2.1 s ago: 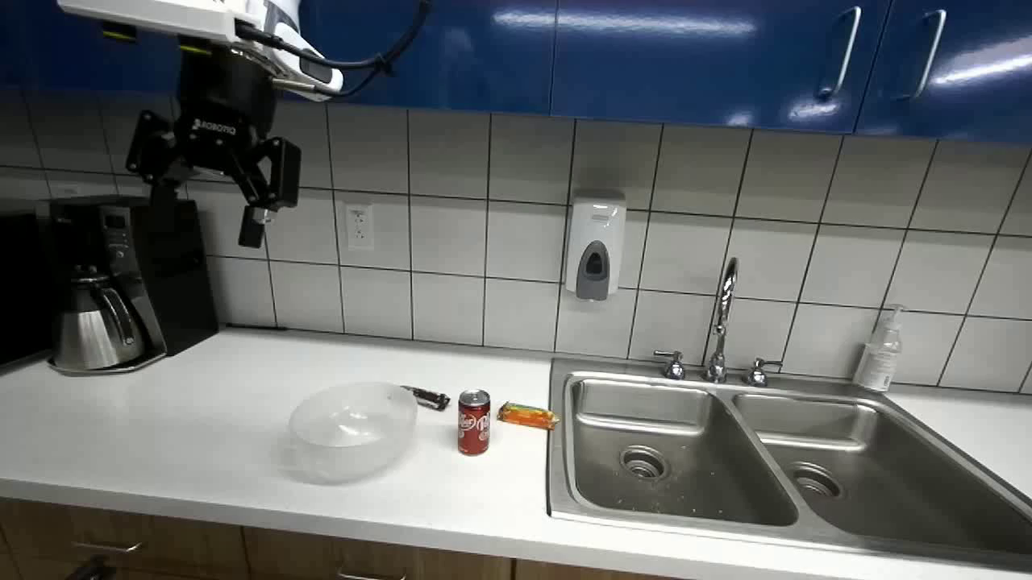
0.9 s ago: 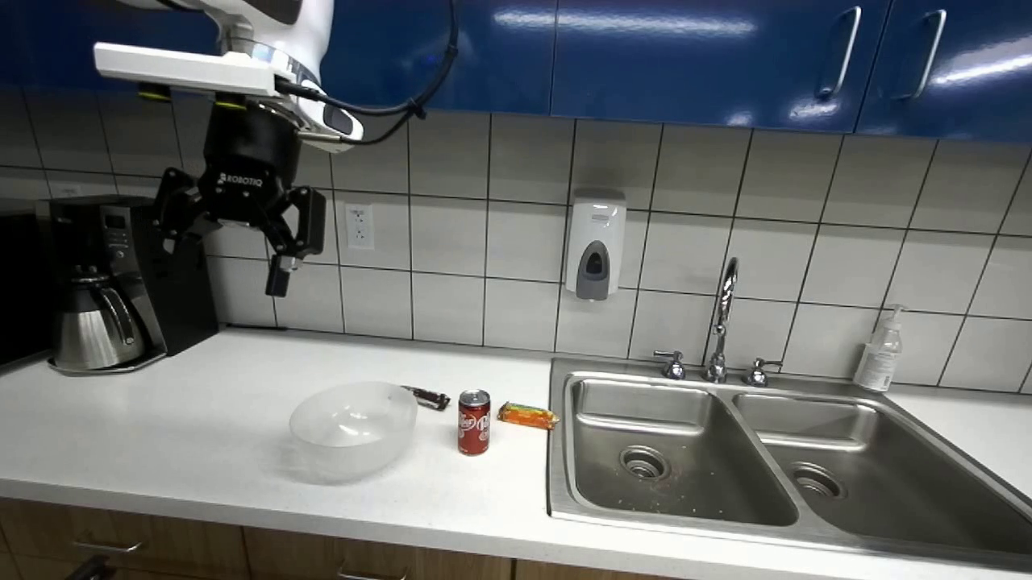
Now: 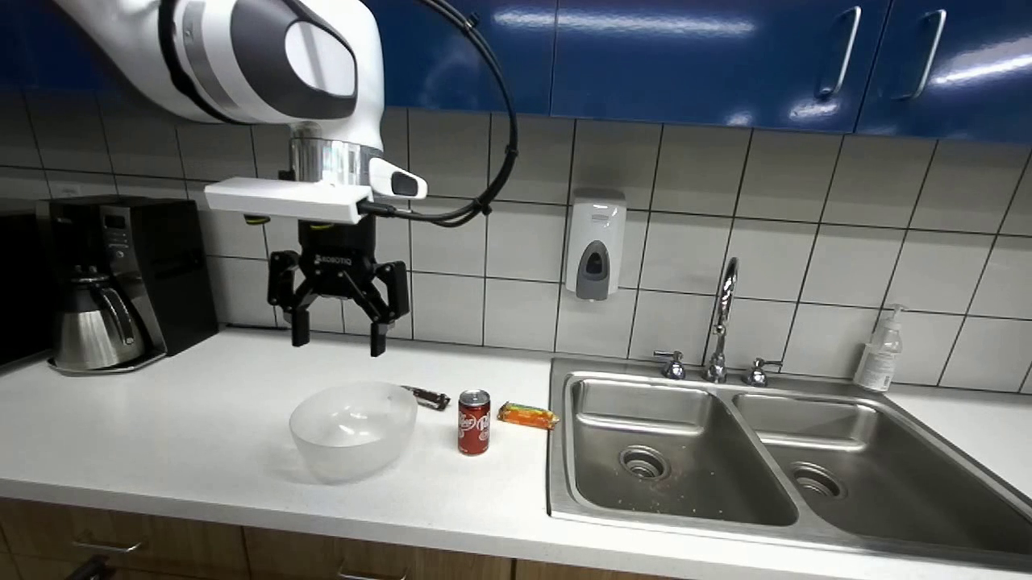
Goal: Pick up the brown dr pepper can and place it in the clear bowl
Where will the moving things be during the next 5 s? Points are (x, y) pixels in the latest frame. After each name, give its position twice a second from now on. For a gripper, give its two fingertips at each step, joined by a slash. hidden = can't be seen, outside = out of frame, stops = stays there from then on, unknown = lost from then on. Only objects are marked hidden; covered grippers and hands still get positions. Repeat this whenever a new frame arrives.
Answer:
gripper: (378, 353)/(304, 346) (418, 378)/(351, 371) (451, 387)/(391, 378) (462, 382)/(407, 372) (458, 396)/(402, 385) (476, 408)/(422, 397) (492, 412)/(440, 404) (494, 413)/(444, 407) (499, 416)/(451, 411) (495, 422)/(448, 417) (497, 425)/(457, 420)

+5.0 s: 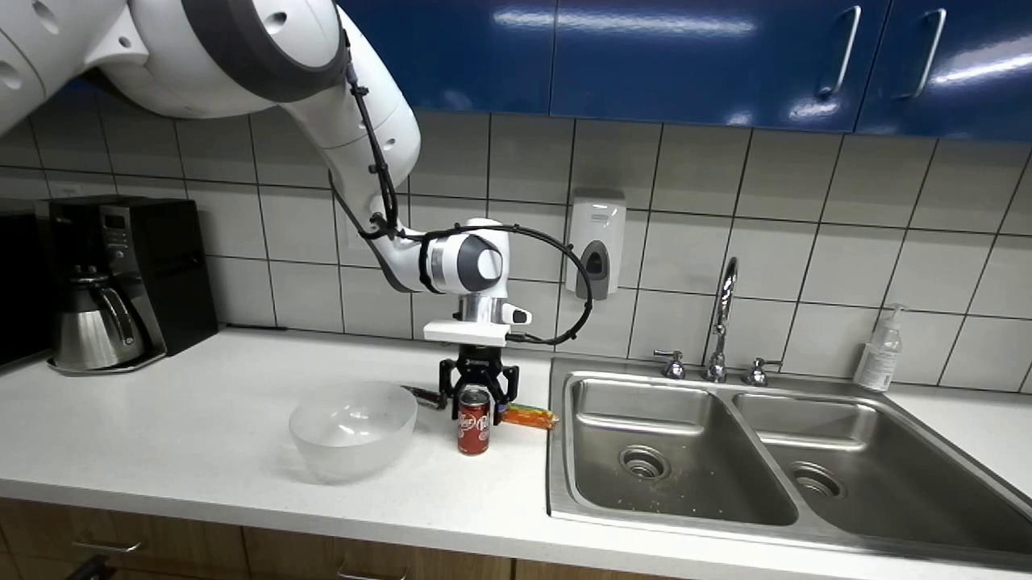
dr pepper can: (474, 422) (479, 422) (485, 414) (483, 401) (471, 396) (452, 387) (432, 378) (412, 369) (382, 364) (368, 373) (374, 399)
gripper: (497, 425)/(457, 420) (495, 426)/(464, 422) (502, 417)/(471, 413) (501, 403)/(469, 400) (489, 400)/(455, 397) (475, 385)/(439, 385) (453, 371)/(415, 372) (434, 371)/(397, 372) (407, 365)/(370, 369) (385, 370)/(348, 376) (394, 396)/(359, 402)

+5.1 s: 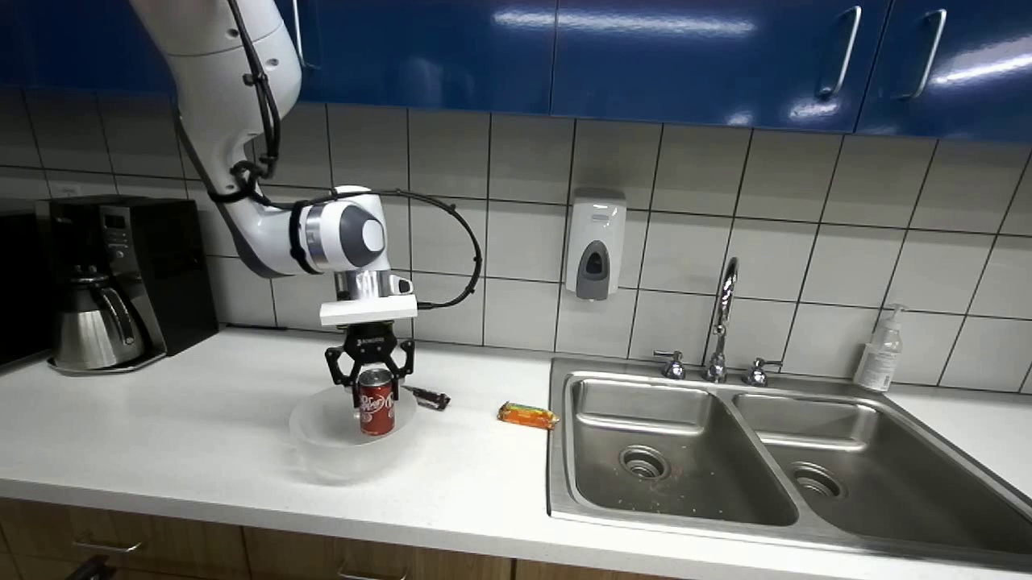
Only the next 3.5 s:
gripper: (394, 399)/(359, 406) (391, 417)/(357, 427) (394, 416)/(353, 428) (398, 415)/(347, 430) (400, 395)/(350, 409) (385, 378)/(330, 391) (359, 379)/(296, 386) (323, 380)/(252, 385)

